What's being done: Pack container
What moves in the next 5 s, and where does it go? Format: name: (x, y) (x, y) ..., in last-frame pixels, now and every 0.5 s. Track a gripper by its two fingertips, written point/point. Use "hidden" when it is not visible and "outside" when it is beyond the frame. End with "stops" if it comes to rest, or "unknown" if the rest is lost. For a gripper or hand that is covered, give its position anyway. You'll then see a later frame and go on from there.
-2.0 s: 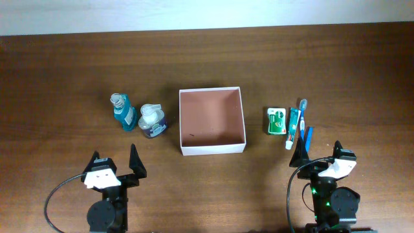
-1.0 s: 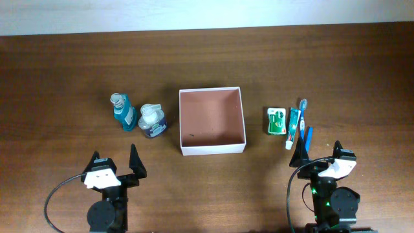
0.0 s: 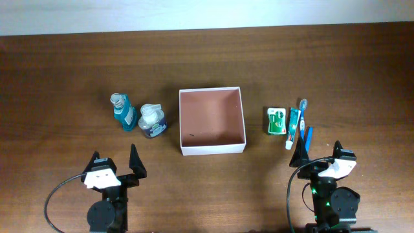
robot's left gripper: (98, 152)/(132, 145) (98, 152)/(132, 145) (98, 139)/(138, 142) (104, 114)/(144, 119) (126, 102)/(156, 107) (139, 94)/(163, 111) (144, 96)/(164, 116) (143, 103)/(159, 118) (144, 105)/(158, 118) (147, 108)/(154, 115) (147, 108)/(153, 114)

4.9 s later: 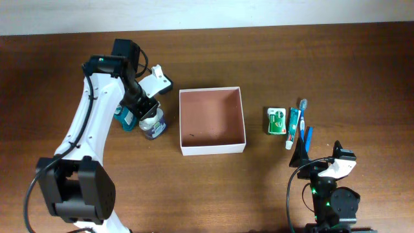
purple soap pump bottle: (152, 122) (149, 109) (157, 82) (176, 81) (198, 87) (197, 96) (199, 91) (194, 95) (193, 100) stops
robot's left gripper: (148, 109)/(154, 115) (145, 97)/(151, 103) (147, 65)/(154, 74) (187, 72)/(191, 83) (198, 76)/(200, 87) (201, 82)/(202, 92) (203, 79)/(204, 88) (197, 82)/(198, 90) (198, 84)/(199, 93) (198, 82)/(199, 99) (197, 78)/(199, 98)

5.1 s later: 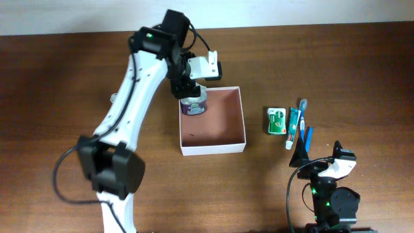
robot's left gripper: (195, 73)/(199, 94) (138, 69)/(156, 81) (87, 88)/(118, 90) (101, 95)/(126, 97) (108, 97)/(131, 99) (109, 101)/(139, 103) (109, 100)/(138, 103) (110, 101)/(137, 103) (110, 101)/(135, 103) (112, 103)/(134, 106) (117, 104)/(129, 106)

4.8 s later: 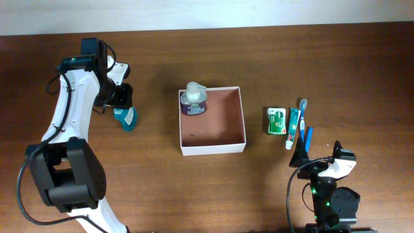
teal mouthwash bottle: (124, 113) (122, 116) (127, 104) (148, 98) (170, 101) (189, 102) (191, 113) (189, 119) (187, 121) (186, 123) (184, 124)
robot's left gripper: (115, 104)/(131, 105) (116, 106)/(128, 107) (114, 95)/(127, 95) (148, 89)/(161, 91) (168, 93)/(182, 95) (183, 92)/(196, 93) (185, 103)/(198, 104) (186, 110)/(198, 111) (183, 114)/(195, 115) (182, 116)/(195, 117) (172, 114)/(191, 114)

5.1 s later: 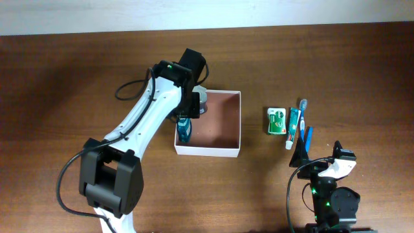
robot's left gripper: (172, 114)/(191, 114) (177, 110)/(198, 111) (154, 96)/(161, 95) (153, 127)/(153, 127) (165, 139)/(165, 139) (175, 138)/(175, 138) (175, 136)/(175, 136) (134, 135)/(161, 130) stops

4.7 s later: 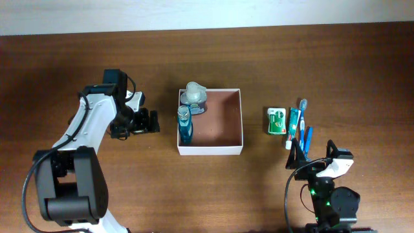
robot's right gripper: (294, 140)/(324, 141) (304, 132)/(338, 139) (288, 110)/(320, 116) (268, 120)/(291, 122) (265, 123)/(288, 124) (265, 120)/(288, 122) (264, 128)/(285, 129) (271, 127)/(279, 127) (273, 128)/(280, 128) (274, 129)/(281, 129) (277, 125)/(278, 125)

